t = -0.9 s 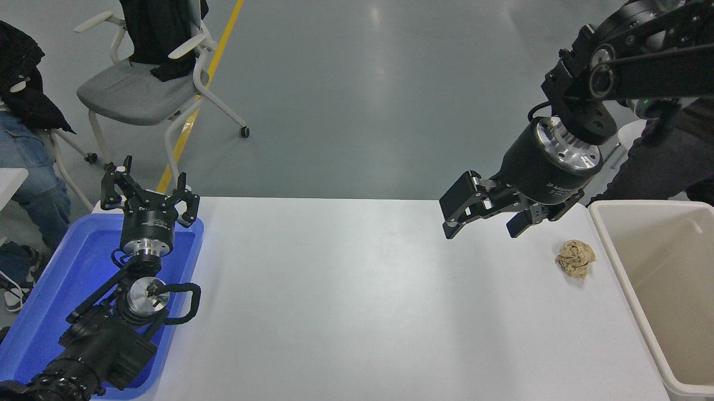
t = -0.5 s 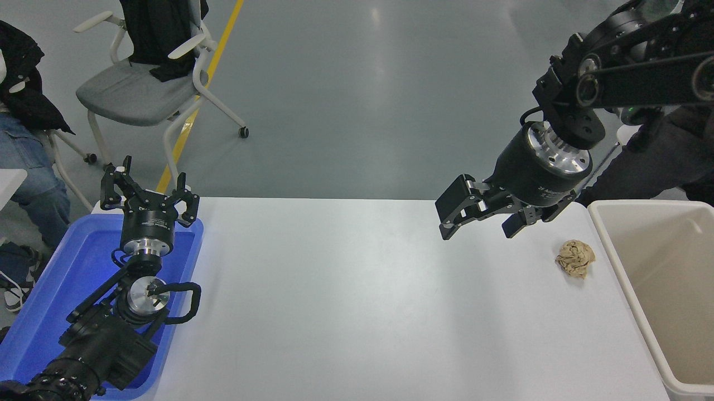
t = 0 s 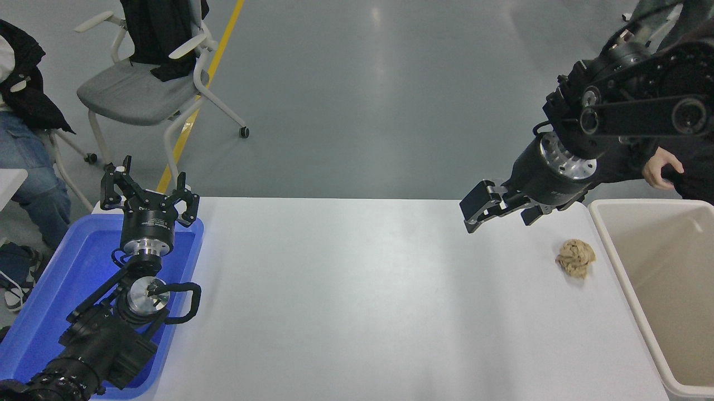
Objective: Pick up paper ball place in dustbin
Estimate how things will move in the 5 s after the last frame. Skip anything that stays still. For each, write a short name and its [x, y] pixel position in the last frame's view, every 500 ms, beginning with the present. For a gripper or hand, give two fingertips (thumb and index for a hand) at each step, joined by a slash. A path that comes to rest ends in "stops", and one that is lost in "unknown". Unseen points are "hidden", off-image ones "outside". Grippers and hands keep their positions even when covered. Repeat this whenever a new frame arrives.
crumpled brown paper ball: [576, 258] [576, 258] [576, 258] [576, 258] [574, 256] [566, 251] [561, 249] [560, 246] [567, 219] [583, 181] [612, 153]
seated person's hand: [682, 170]/[672, 186] outside [653, 123]/[649, 140] [653, 123]/[649, 140] [653, 123]/[649, 140] [653, 123]/[649, 140] [653, 123]/[649, 140] [653, 123]/[649, 140] [654, 125]/[650, 143] [653, 123]/[649, 140] outside
robot's right gripper: [475, 226]/[528, 220] [535, 209]/[582, 207] [553, 234]/[597, 234] [554, 241]/[598, 244] [552, 250]/[589, 254] [560, 254]/[575, 256] [567, 256]/[567, 256] [567, 254]/[567, 254] [576, 227]/[576, 227] [594, 187]/[594, 187] [629, 144]/[629, 144]

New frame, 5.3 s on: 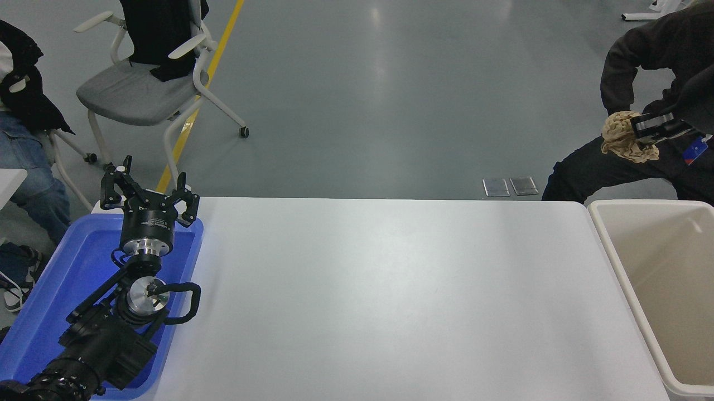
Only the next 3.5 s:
crumpled brown paper ball: [629, 137] hidden [711, 236] [684, 278] hidden hidden hidden hidden
seated person's hand: outside [652, 123]/[649, 140] [652, 121]/[649, 140] [652, 123]/[649, 140] [653, 123]/[649, 140] [654, 130]/[650, 153] [645, 143]/[644, 164] [643, 144]/[643, 165]
robot's right gripper: [655, 139]/[655, 139] outside outside [686, 290]/[689, 291] [653, 280]/[702, 303] [628, 225]/[661, 256] [552, 162]/[553, 202] [499, 139]/[470, 176]

